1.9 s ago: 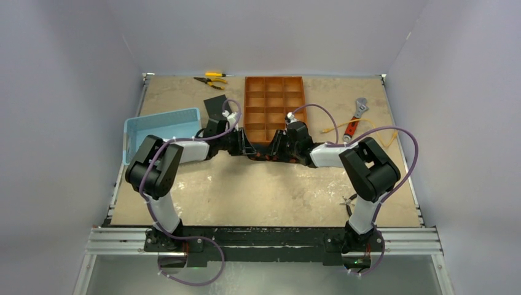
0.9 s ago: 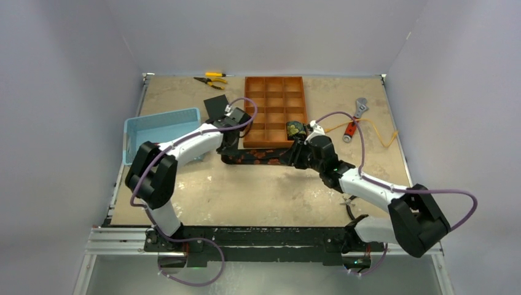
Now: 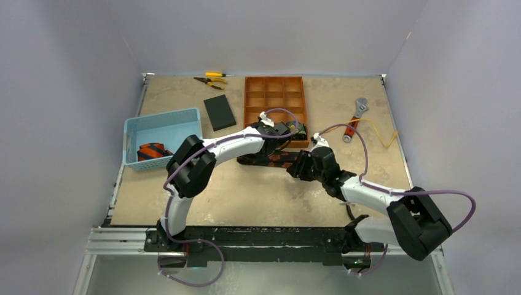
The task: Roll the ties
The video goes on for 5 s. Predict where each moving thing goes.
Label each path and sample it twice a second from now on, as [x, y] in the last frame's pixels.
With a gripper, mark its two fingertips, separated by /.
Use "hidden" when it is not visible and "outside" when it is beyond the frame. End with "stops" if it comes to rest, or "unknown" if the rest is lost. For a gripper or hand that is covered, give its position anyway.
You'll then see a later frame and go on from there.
robot's left gripper: [241, 154]/[244, 155] [241, 152]/[243, 153] [251, 153]/[253, 154] [258, 155]/[262, 156] [260, 152]/[273, 158] [254, 143]/[271, 147] [226, 141]/[243, 139] [239, 146]/[251, 144] [240, 148]/[251, 146] [242, 151]/[252, 148] [245, 156]/[254, 153]
robot's right gripper: [288, 169]/[294, 170] [290, 161]/[294, 162] [289, 158]/[292, 160] [290, 161]/[296, 164] [289, 164]/[297, 167] [281, 158]/[292, 160] [261, 150]/[275, 153] [258, 155]/[266, 158] [259, 156]/[261, 157] stops

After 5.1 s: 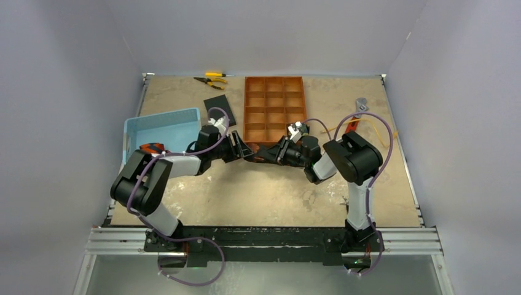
dark tie with orange flowers: [274, 155] [275, 155] [275, 155] [274, 156] [274, 156] [275, 156] [275, 156] [275, 156] [270, 160] [269, 163] [270, 166]
robot's left gripper: [243, 155]/[253, 152] [237, 153]/[247, 151] [237, 152]/[250, 150] [240, 154]/[255, 151] [241, 151]/[255, 147] [244, 155]/[256, 151] [248, 157]/[258, 153] [253, 155]/[255, 155] [243, 160]/[246, 159] [237, 161]/[241, 160] [242, 159]/[246, 159]
robot's right gripper: [260, 153]/[261, 155] [264, 150]/[271, 154] [270, 148]/[276, 150] [263, 147]/[266, 148] [262, 152]/[264, 152] [268, 155]/[269, 155] [269, 157]/[271, 157] [269, 157]/[270, 157] [281, 154]/[284, 154] [283, 164]/[285, 165] [285, 168]/[287, 168]

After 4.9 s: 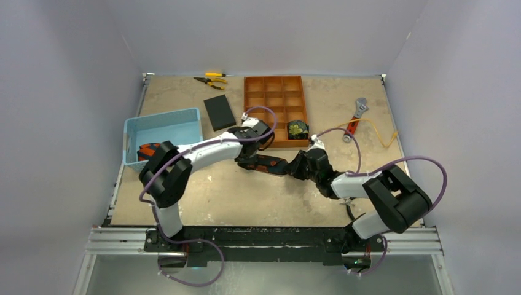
dark tie with orange flowers: [269, 165] [276, 167] [284, 169] [294, 173] [297, 174] [301, 174] [302, 175] [302, 174] [293, 168] [286, 164] [286, 161]
robot's left gripper: [240, 159]/[244, 159] [249, 159]/[253, 159] [256, 159]/[260, 160] [263, 160]/[267, 162] [270, 162]/[279, 165] [276, 163]/[280, 165] [271, 159]/[276, 161] [274, 159]/[287, 166] [265, 157]/[280, 162] [265, 150]/[283, 155] [233, 143]/[248, 141]
robot's right gripper: [285, 167]/[287, 168] [287, 170]/[289, 171] [289, 169]/[296, 171] [294, 171]/[302, 173] [295, 173]/[303, 176] [298, 174]/[305, 177] [296, 173]/[303, 177] [297, 175]/[305, 179] [291, 172]/[302, 177] [288, 167]/[300, 171] [281, 153]/[285, 155]

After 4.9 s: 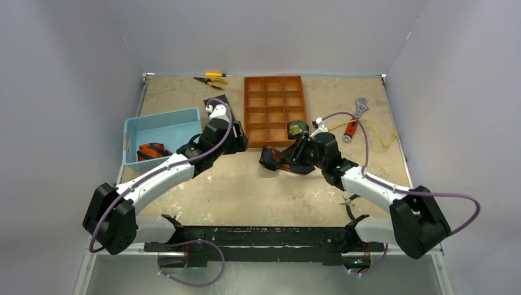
robot's left gripper: [232, 143]/[247, 141] [248, 147]/[259, 146] [253, 151]/[264, 151] [257, 153]/[268, 153] [265, 151]/[274, 152] [265, 152]/[274, 154] [271, 155]/[280, 157] [270, 152]/[281, 155] [268, 153]/[280, 155] [274, 159]/[283, 160] [272, 158]/[280, 159]
robot's right gripper: [281, 153]/[286, 155] [276, 154]/[278, 154] [281, 160]/[283, 160] [284, 163]/[287, 164] [285, 159]/[294, 163] [282, 150]/[294, 155] [279, 152]/[287, 155] [288, 157]/[293, 159] [293, 158]/[299, 160] [294, 163]/[301, 166] [295, 156]/[305, 159]

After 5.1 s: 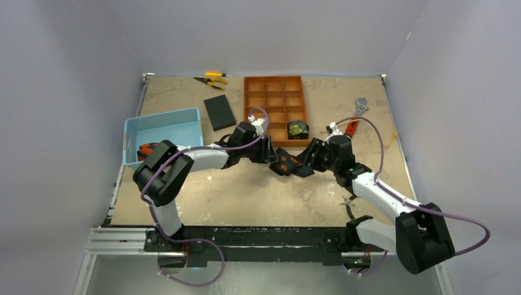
dark tie with orange flowers: [290, 164] [288, 163] [286, 160] [285, 159] [285, 158] [285, 158] [282, 157] [281, 156] stops
robot's left gripper: [271, 159]/[278, 160] [270, 159]/[278, 160] [269, 160]/[277, 160] [268, 156]/[277, 156] [268, 160]/[277, 159] [264, 158]/[274, 158] [259, 154]/[270, 153] [258, 154]/[270, 153] [256, 152]/[267, 151] [255, 152]/[267, 151] [250, 149]/[262, 148]
robot's right gripper: [296, 158]/[305, 161] [301, 174]/[309, 178] [294, 161]/[301, 165] [303, 162]/[309, 165] [297, 155]/[299, 156] [300, 155]/[305, 157] [280, 178]/[283, 178] [276, 172]/[278, 173] [280, 163]/[282, 164] [280, 160]/[282, 160] [273, 169]/[273, 169]

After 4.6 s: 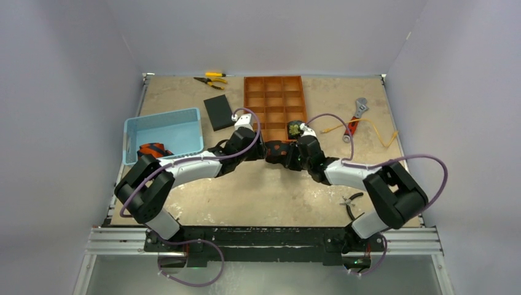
robot's left gripper: [254, 150]/[266, 149] [250, 150]/[261, 149] [247, 153]/[258, 152] [246, 152]/[258, 151] [249, 148]/[263, 146] [255, 150]/[269, 148] [256, 154]/[269, 152] [257, 154]/[271, 153] [258, 155]/[271, 157] [267, 156]/[275, 157] [272, 158]/[274, 158]
robot's right gripper: [281, 161]/[284, 162] [272, 170]/[273, 170] [268, 161]/[268, 161] [267, 160]/[274, 160] [281, 143]/[294, 147] [278, 147]/[288, 151] [277, 157]/[282, 160] [278, 162]/[283, 166] stops

